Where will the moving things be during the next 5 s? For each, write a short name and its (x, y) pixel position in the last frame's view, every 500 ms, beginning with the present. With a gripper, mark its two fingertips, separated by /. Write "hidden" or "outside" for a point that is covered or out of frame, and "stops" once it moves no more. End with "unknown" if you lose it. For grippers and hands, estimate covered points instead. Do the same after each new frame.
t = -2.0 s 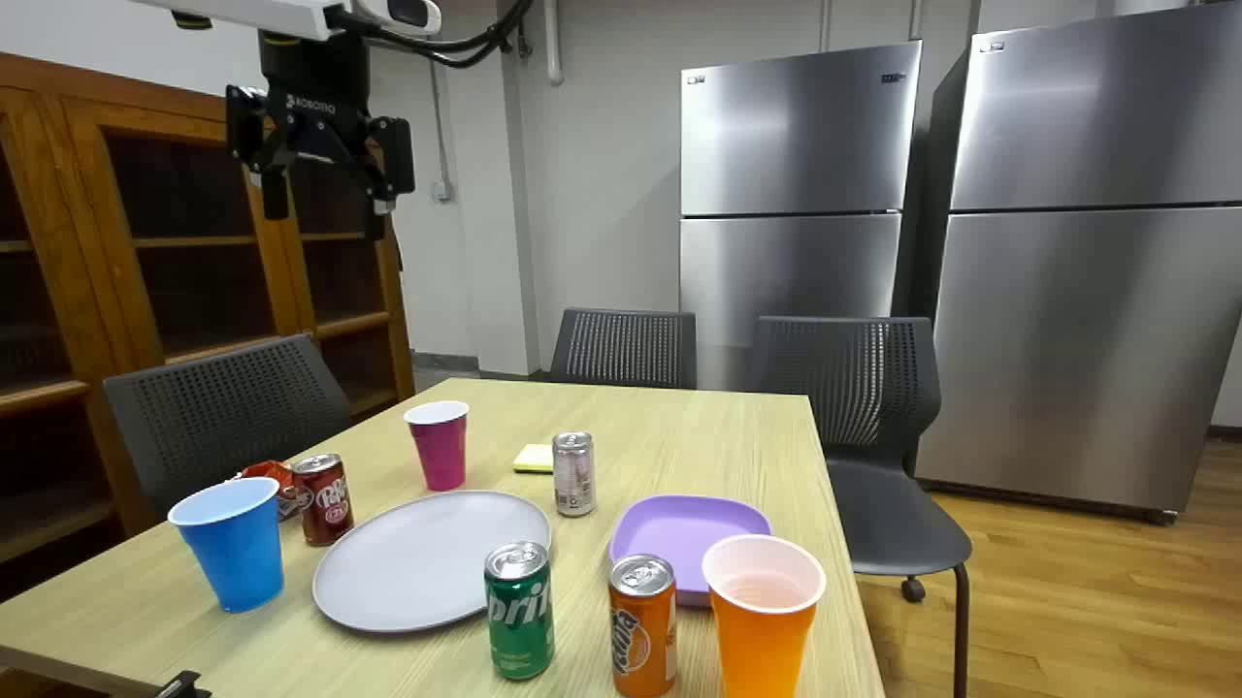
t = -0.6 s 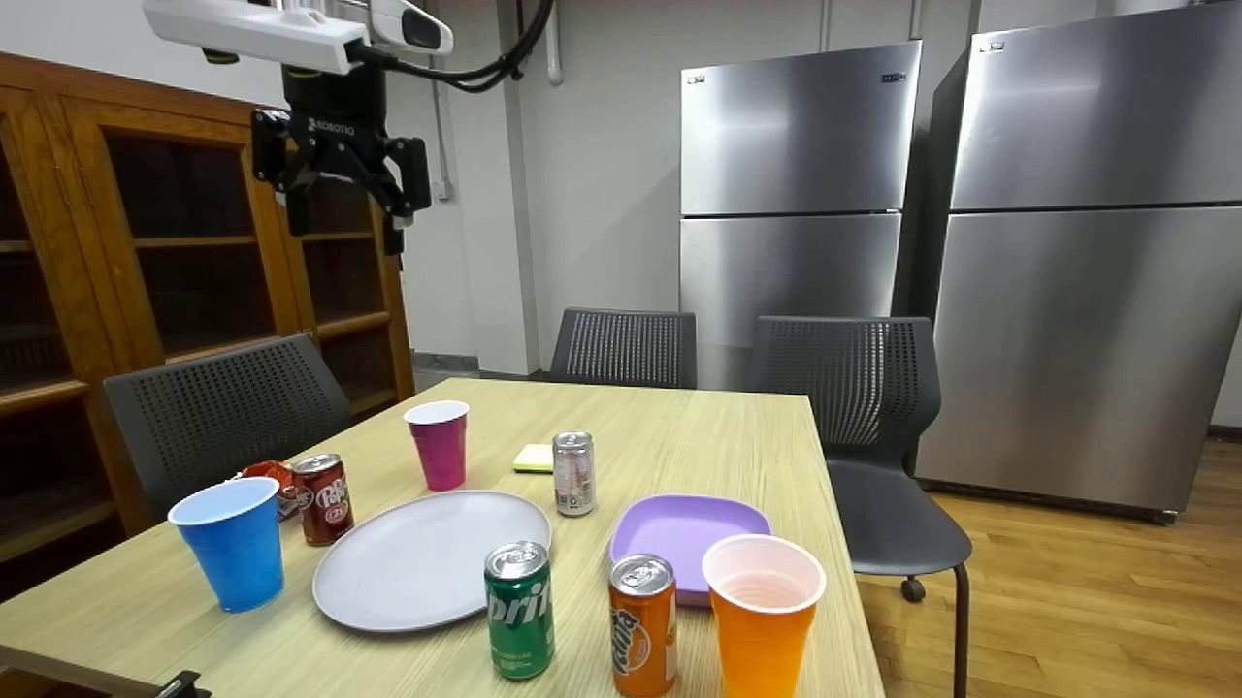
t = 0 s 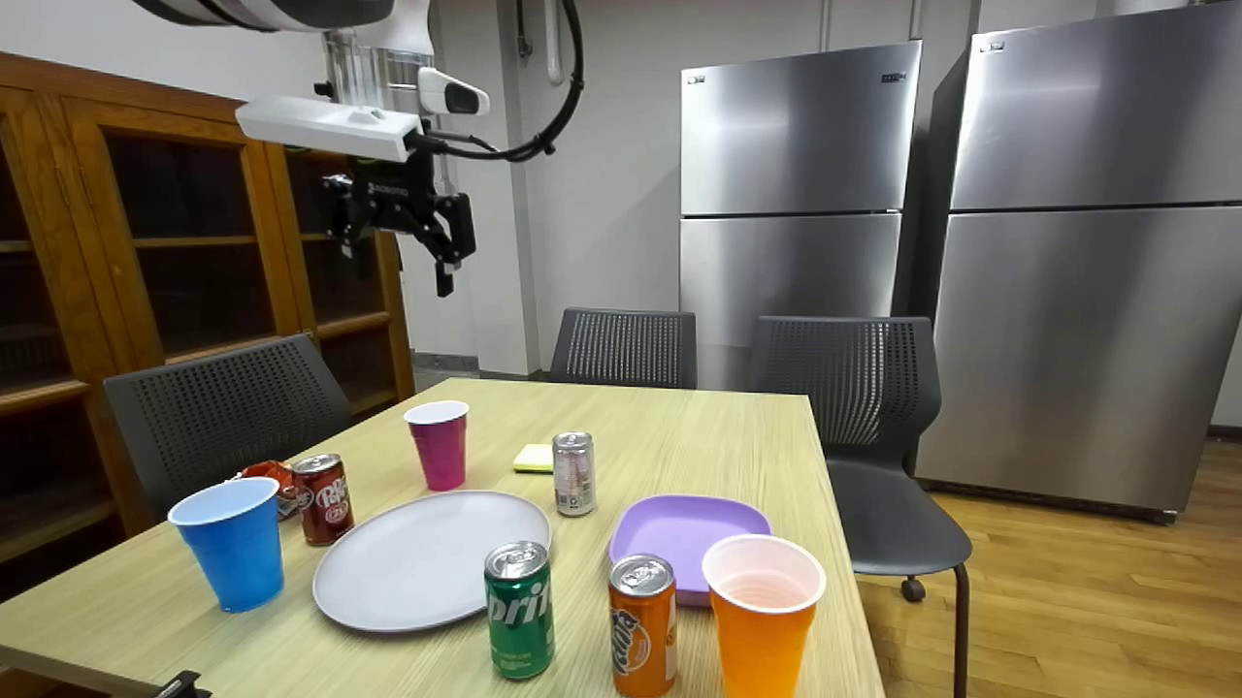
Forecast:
gripper: (445, 292)/(368, 281) (479, 314)/(409, 306) (499, 339)/(433, 336) (502, 371)/(438, 372) (507, 390)/(447, 393) (506, 402)/(448, 407) (506, 413)/(450, 419) (489, 421)/(465, 424) (472, 418)/(469, 418) (460, 406)/(457, 406) (446, 394)/(443, 394)

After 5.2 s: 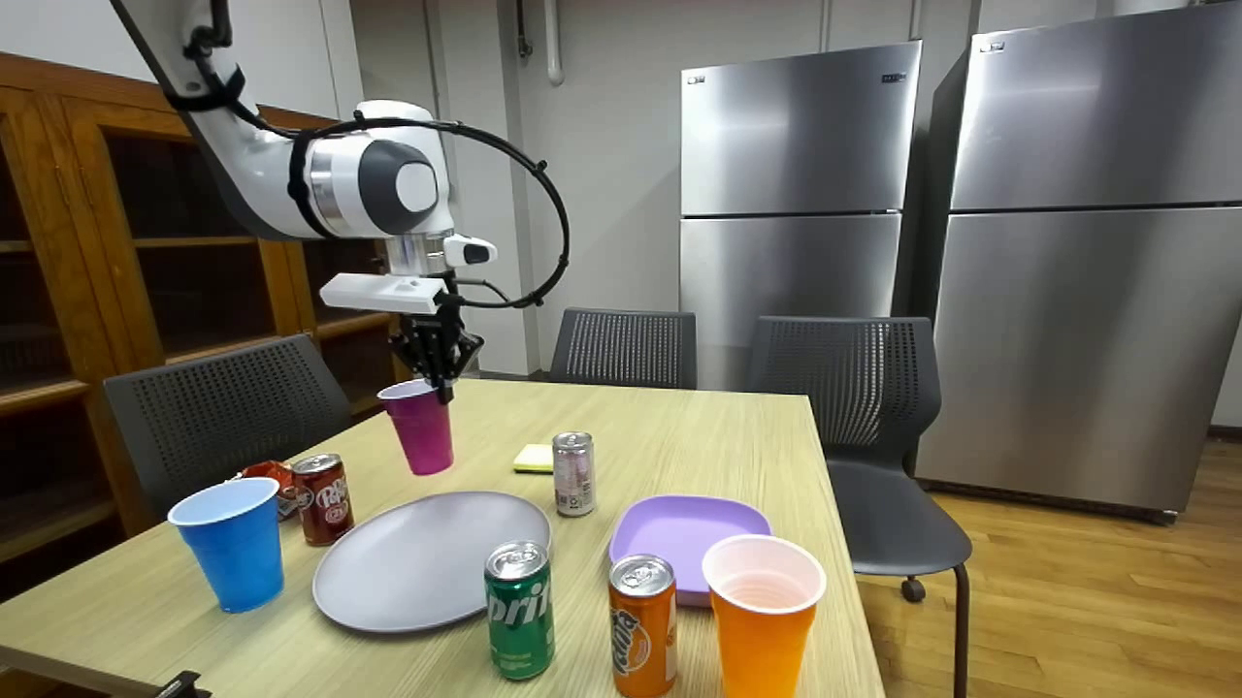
magenta plastic cup: (419, 427) (439, 454) (449, 474) (454, 481) stops
gripper: (447, 401)/(444, 401) (469, 434)/(466, 433) (478, 450)/(475, 449) (478, 454)/(473, 453) (497, 447)/(461, 438) (526, 402)/(475, 388) (557, 404)/(509, 388) (585, 423)/(541, 406) (598, 440)/(556, 423) (599, 452)/(557, 435) (595, 458)/(558, 443)

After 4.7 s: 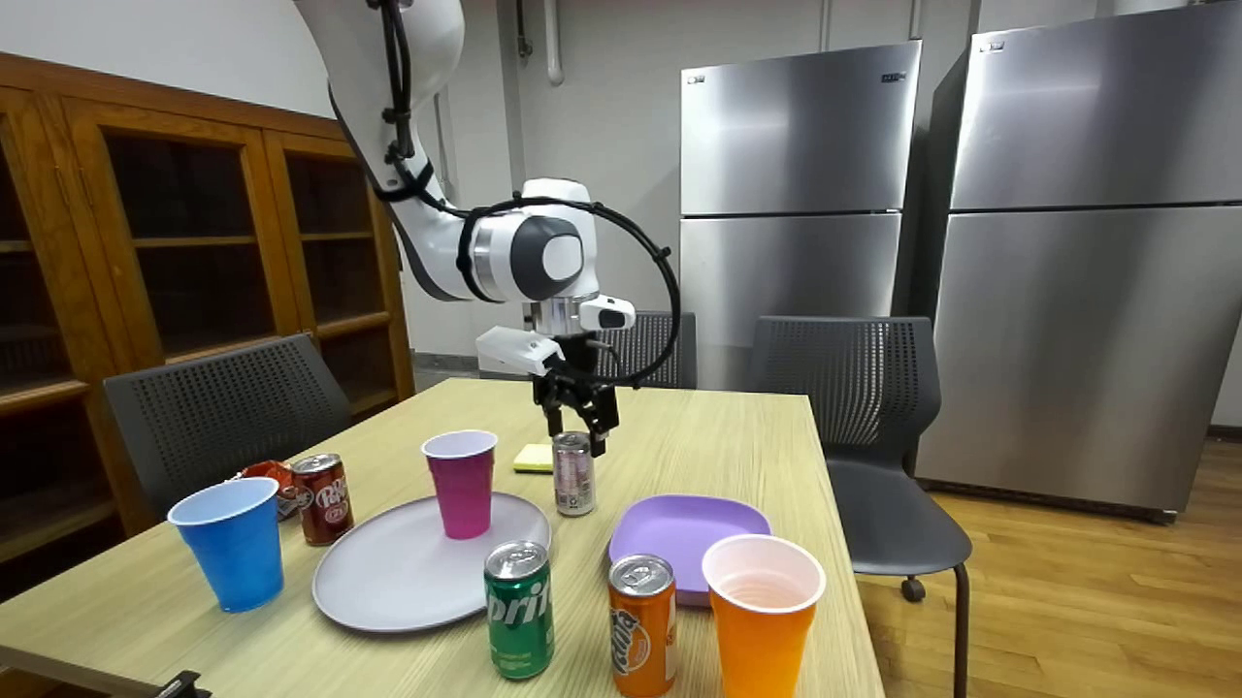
silver soda can: (574, 473) (576, 467) (577, 461) (581, 455) (620, 457) (652, 469) (664, 484) (675, 492) stops
gripper: (599, 454)/(557, 437) (591, 459)/(563, 447) (591, 459)/(562, 448) (600, 443)/(572, 430) (641, 445)/(613, 429) (676, 458)/(650, 440) (685, 476)/(660, 457) (697, 478)/(672, 461) (703, 476)/(674, 457) (710, 453)/(673, 431) (693, 415)/(657, 393)

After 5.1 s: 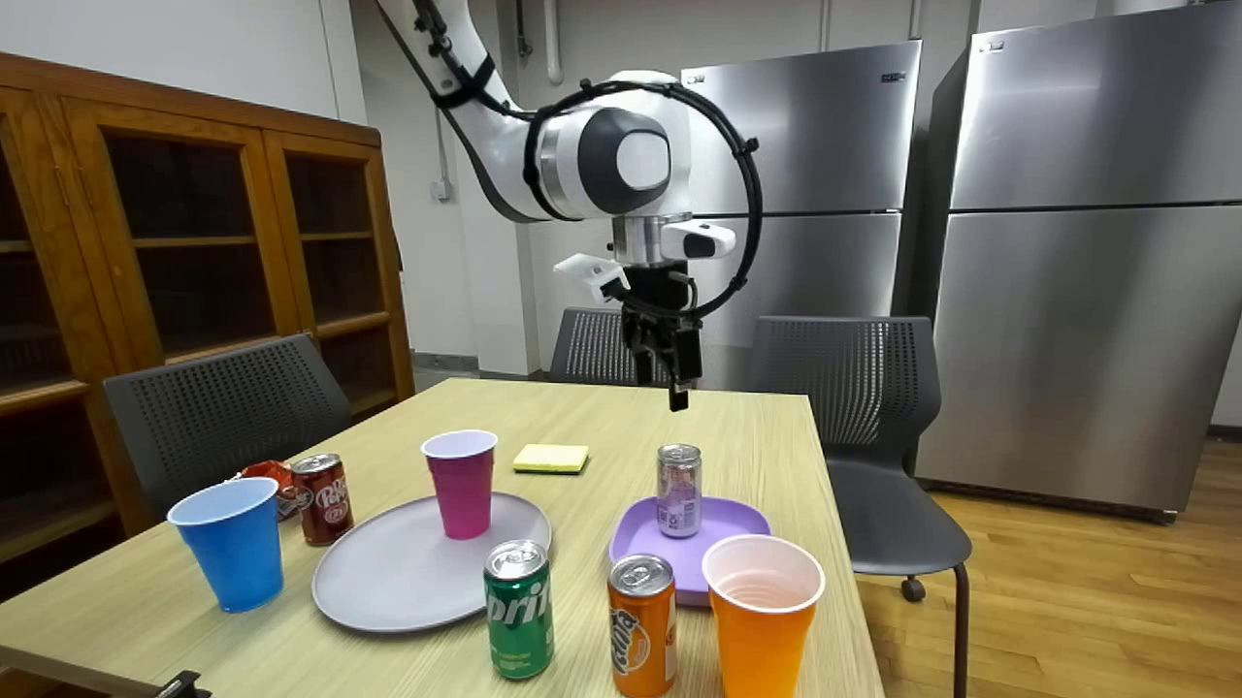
green Sprite can: (520, 611) (520, 611) (520, 611) (520, 611) (520, 611) (520, 611) (520, 611) (524, 616) (534, 592) (547, 553) (578, 513)
gripper: (682, 409)/(645, 387) (629, 417)/(588, 395) (598, 431)/(555, 409) (599, 440)/(555, 417) (583, 499)/(533, 473) (568, 558)/(516, 527) (548, 604)/(495, 566) (536, 620)/(494, 587) (535, 617)/(501, 589) (547, 570)/(515, 542) (582, 511)/(552, 485)

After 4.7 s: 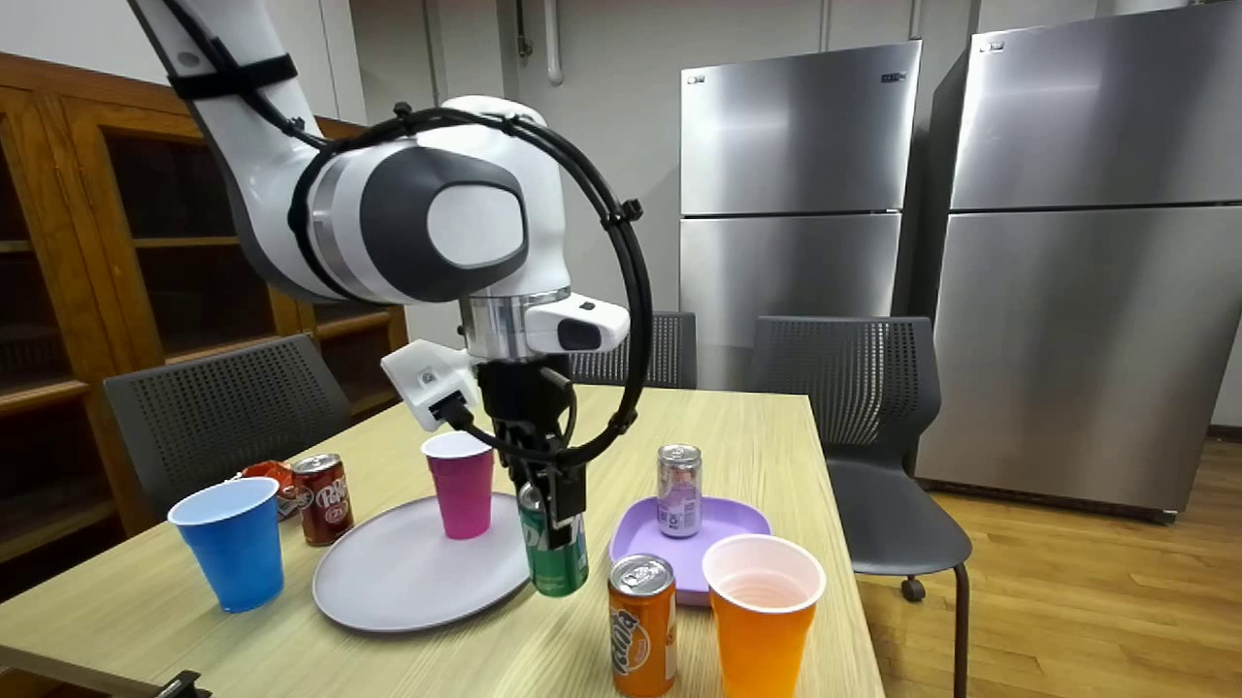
green Sprite can: (553, 535) (601, 494) (651, 483) (694, 496) (726, 506) (740, 508) stops
gripper: (560, 543)/(530, 515) (605, 489)/(577, 464) (659, 489)/(629, 465) (710, 506)/(678, 482) (738, 515)/(705, 492) (753, 517)/(720, 495) (755, 514)/(723, 491) (754, 510)/(721, 488) (766, 498)/(719, 467) (770, 475)/(725, 443) (758, 450)/(711, 417)

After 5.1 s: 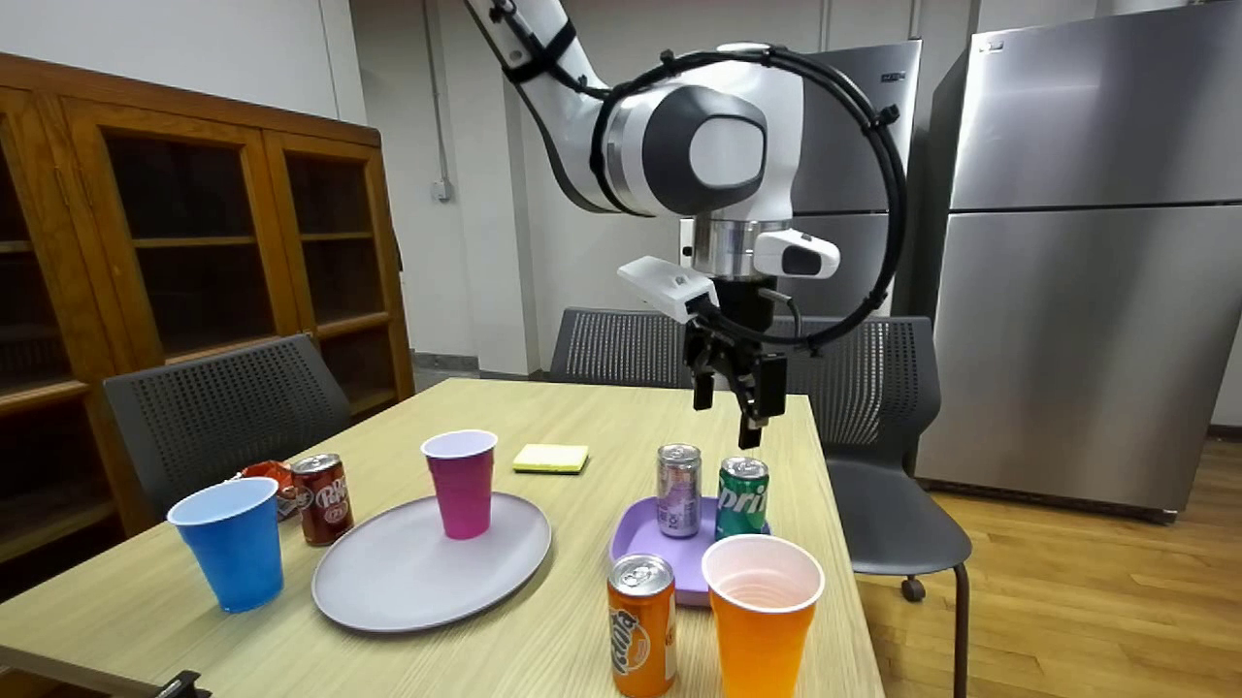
gripper: (751, 447)/(704, 413) (725, 448)/(674, 410) (700, 480)/(645, 437) (676, 517)/(617, 469) (663, 555)/(604, 503) (664, 567)/(610, 513) (661, 591)/(610, 536) (664, 602)/(616, 549) (674, 608)/(625, 558) (672, 614)/(639, 579) (661, 598)/(658, 594)

